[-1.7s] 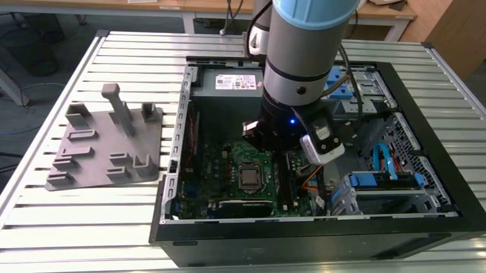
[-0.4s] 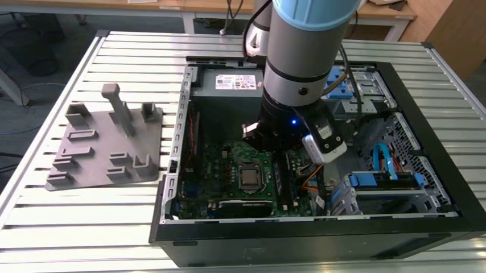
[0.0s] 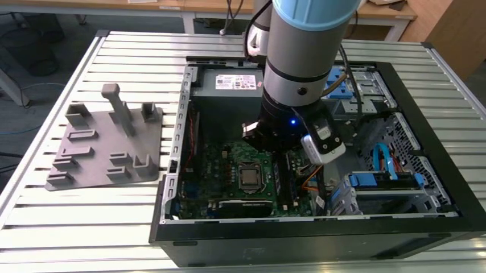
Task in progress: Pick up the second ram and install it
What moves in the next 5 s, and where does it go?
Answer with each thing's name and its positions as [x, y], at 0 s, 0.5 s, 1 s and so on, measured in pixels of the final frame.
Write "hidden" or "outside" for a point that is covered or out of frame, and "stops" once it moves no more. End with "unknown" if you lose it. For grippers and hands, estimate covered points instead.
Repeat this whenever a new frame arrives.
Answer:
RAM stick: [279, 164] [279, 164] [278, 165] [278, 166] [277, 168] [276, 169] [276, 171] [276, 172] [277, 173] stops

